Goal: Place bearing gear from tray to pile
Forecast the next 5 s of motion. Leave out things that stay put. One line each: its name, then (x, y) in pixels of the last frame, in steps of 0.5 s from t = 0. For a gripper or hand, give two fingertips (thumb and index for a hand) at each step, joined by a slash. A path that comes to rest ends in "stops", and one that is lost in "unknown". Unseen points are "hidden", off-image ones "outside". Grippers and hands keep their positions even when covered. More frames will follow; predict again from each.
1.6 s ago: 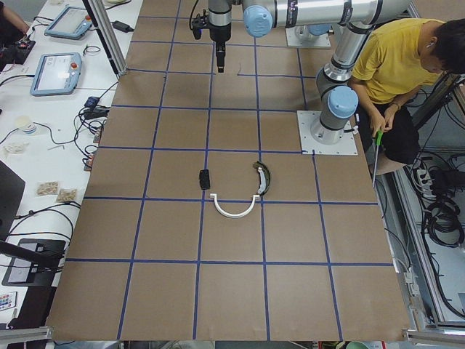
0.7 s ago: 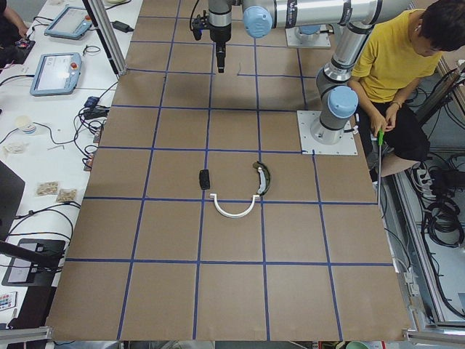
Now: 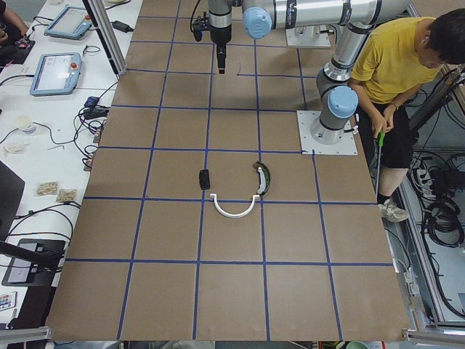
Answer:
green-handled reacher stick: (379, 161) (381, 168) (383, 174) (383, 176) (384, 179) (384, 179) (384, 180) (385, 182) (385, 184) (387, 188) (388, 192)
hand on the left: (384, 132)/(377, 137) (386, 138)/(379, 143) (388, 143)/(380, 149) (388, 144)/(380, 149) (389, 144)/(381, 150) (389, 144)/(381, 150) (389, 144)/(381, 150) stops
hand on the right: (385, 124)/(387, 131) (387, 130)/(388, 137) (389, 136)/(390, 143) (389, 136)/(391, 143) (390, 137)/(391, 143) (390, 137)/(391, 143) (390, 138)/(391, 144) (390, 139)/(390, 145) (390, 140)/(390, 146) (393, 142)/(393, 148) (396, 144)/(395, 149)
robot's right gripper: outside outside outside outside outside outside outside (213, 33)/(212, 30) (225, 69)/(225, 66) (222, 77)/(222, 72) (208, 34)/(205, 24)

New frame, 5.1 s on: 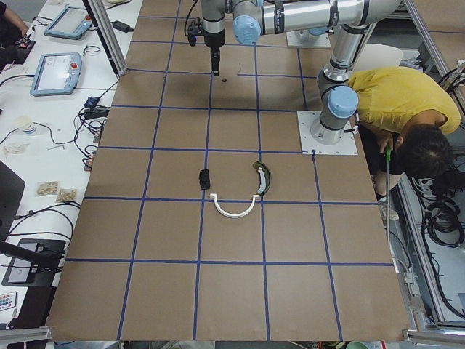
small black bearing gear: (224, 80) (224, 80) (224, 80) (224, 80) (224, 80) (224, 80) (217, 90) (205, 109) (202, 132) (215, 163) (223, 182)
green-handled reacher stick: (388, 193) (388, 193) (388, 193) (387, 193) (387, 194) (387, 194) (390, 198) (396, 206) (399, 209) (396, 204) (392, 199)
hand on the left: (391, 148)/(382, 152) (391, 148)/(382, 152) (390, 147)/(382, 153) (389, 146)/(381, 152) (389, 146)/(381, 152) (389, 145)/(381, 151) (390, 147)/(383, 154) (394, 152)/(386, 159) (396, 156)/(389, 162) (396, 157)/(389, 161) (394, 159)/(388, 161)
hand on the right: (397, 144)/(395, 149) (396, 142)/(394, 148) (394, 141)/(393, 147) outside outside outside outside outside (379, 154)/(384, 161) outside outside
robot's left gripper: (217, 77)/(216, 62) (214, 74)/(216, 61) (217, 77)/(220, 65) (220, 83)/(223, 72) (221, 86)/(225, 75) (223, 84)/(224, 80) (221, 82)/(222, 79) (204, 92)/(204, 88) (200, 138)/(201, 134) (217, 170)/(217, 166) (226, 185)/(226, 180)
robot's right gripper: (209, 28)/(205, 18) outside outside outside outside outside outside outside outside outside (217, 20)/(216, 18)

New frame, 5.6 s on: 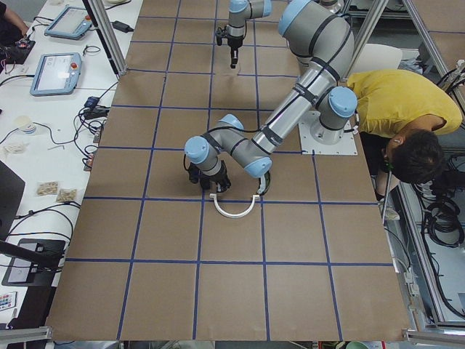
small black bearing gear: (233, 66) hidden hidden hidden (231, 80) (231, 80) (231, 80) (231, 80) (230, 81) (213, 91) (213, 116)
green-handled reacher stick: (387, 190) (388, 189) (388, 188) (388, 187) (386, 184) (385, 183) (384, 177) (384, 172) stops
hand on the left: (391, 160)/(386, 161) (392, 158)/(386, 161) (393, 156)/(387, 161) (393, 155)/(387, 161) (390, 156)/(385, 159) (388, 151)/(382, 154) (390, 148)/(385, 151) (392, 147)/(387, 149) outside outside outside
hand on the right: outside outside outside (383, 153)/(386, 160) outside outside outside outside (400, 182)/(398, 190) (400, 181)/(395, 188) (400, 180)/(395, 187)
robot's left gripper: (228, 187)/(228, 182) (227, 191)/(226, 174) (209, 163)/(210, 146) (201, 109)/(202, 95) (213, 83)/(214, 70) (226, 85)/(226, 73) (230, 86)/(231, 75) (232, 84)/(232, 79) (231, 82)/(231, 79) (214, 91)/(214, 88) (204, 127)/(204, 124)
robot's right gripper: (233, 69)/(233, 66) (233, 79)/(233, 76) (216, 47)/(217, 40) outside outside outside outside outside outside outside outside

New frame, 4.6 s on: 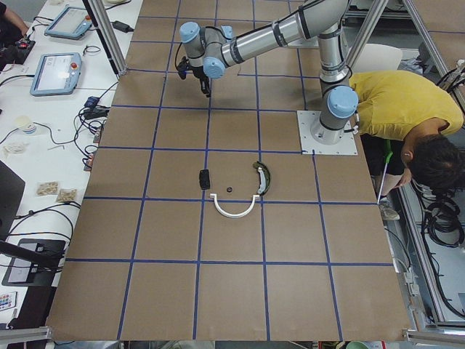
small black bearing gear: (209, 95) (215, 125) (222, 156) (228, 179) (230, 183) stops
green-handled reacher stick: (384, 171) (384, 171) (384, 171) (384, 171) (384, 171) (384, 172) (385, 168) (386, 158) (387, 148) (387, 141) (386, 136)
hand on the left: outside outside outside outside outside (391, 147)/(384, 156) (394, 133)/(389, 141) (399, 108)/(399, 113) (405, 82)/(408, 85) (408, 67)/(413, 69) (409, 61)/(414, 62)
hand on the right: (400, 181)/(395, 188) (400, 180)/(395, 187) (400, 179)/(395, 187) (401, 177)/(396, 185) (404, 170)/(401, 178) (406, 155)/(407, 163) (403, 141)/(406, 150) (396, 129)/(398, 137) (390, 116)/(390, 124) (388, 109)/(387, 117) (388, 105)/(388, 114)
robot's left gripper: (209, 99)/(209, 95) (206, 139)/(206, 135) (221, 168)/(222, 163) (231, 181)/(231, 176) (231, 184)/(231, 179) (231, 185)/(231, 180) (231, 187)/(231, 177) (225, 184)/(226, 171) (204, 155)/(206, 137) (198, 104)/(202, 88) (215, 78)/(218, 63)

